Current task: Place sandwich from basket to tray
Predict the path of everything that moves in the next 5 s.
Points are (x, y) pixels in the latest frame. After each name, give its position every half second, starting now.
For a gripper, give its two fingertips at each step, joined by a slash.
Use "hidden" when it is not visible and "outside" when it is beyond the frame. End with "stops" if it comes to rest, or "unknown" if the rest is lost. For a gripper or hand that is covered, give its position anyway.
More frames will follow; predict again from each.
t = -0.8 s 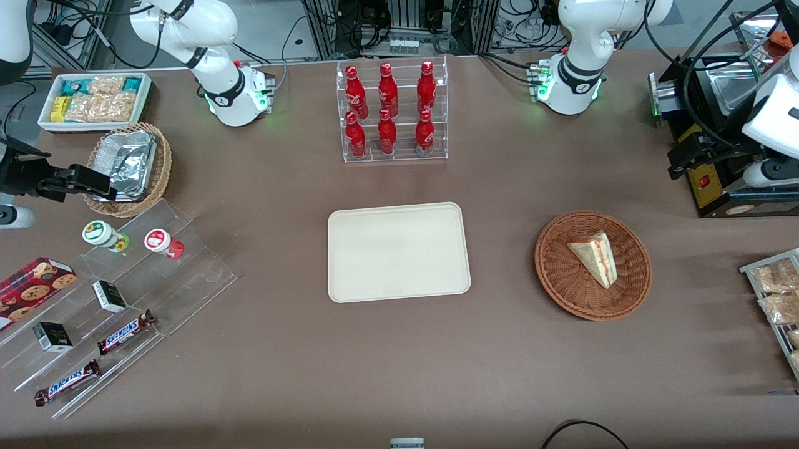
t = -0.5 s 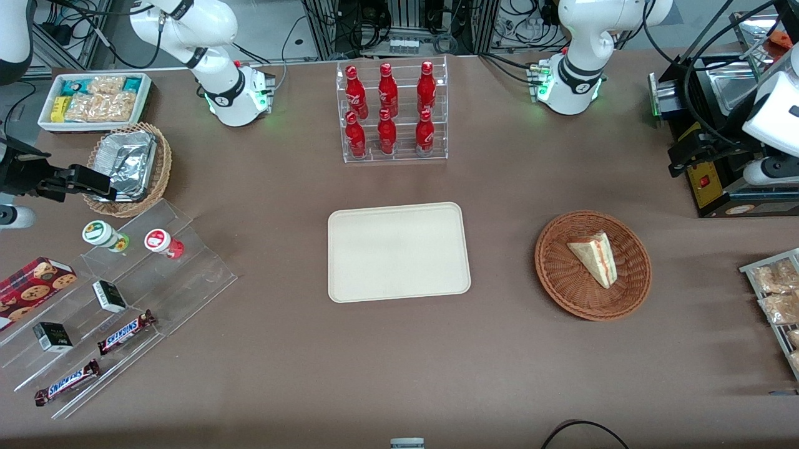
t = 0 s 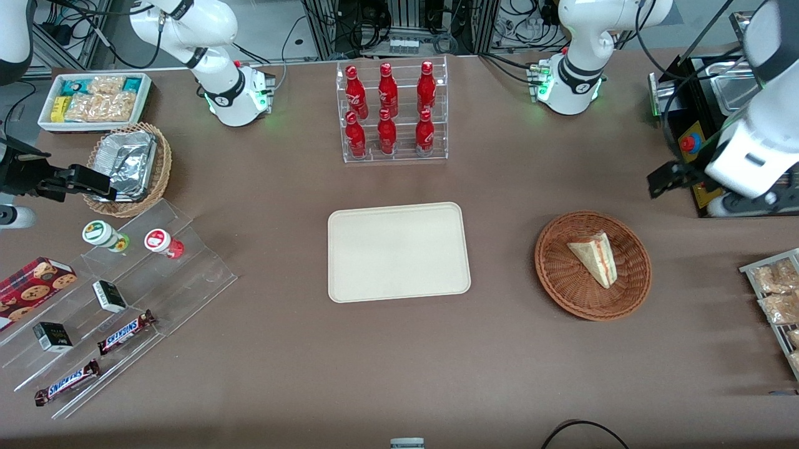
triangular sandwich: (595, 257) (595, 257) (595, 257) (595, 257) (595, 257) (600, 256) (579, 246) (500, 242) (418, 254) (401, 261) (398, 258)
gripper: (653, 195)/(703, 189) (624, 230)/(661, 213) (604, 242)/(635, 224) (590, 253)/(619, 236) (582, 255)/(610, 239) (588, 251)/(602, 244) (592, 230)/(600, 226) (486, 205)/(494, 203) (405, 226)/(412, 225) (398, 246)/(404, 246) (395, 244)/(401, 244)

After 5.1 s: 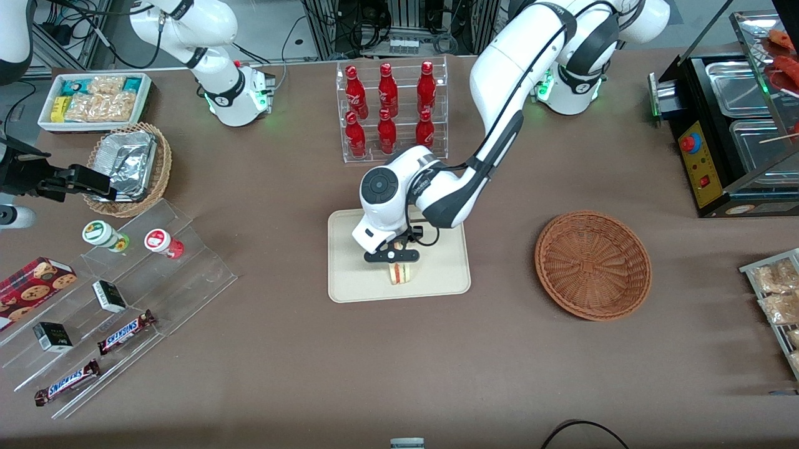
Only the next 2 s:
gripper: (393, 244)/(404, 244) (388, 244)/(424, 240) (478, 216)/(522, 204) (583, 186)/(631, 177) (637, 185)/(686, 181)

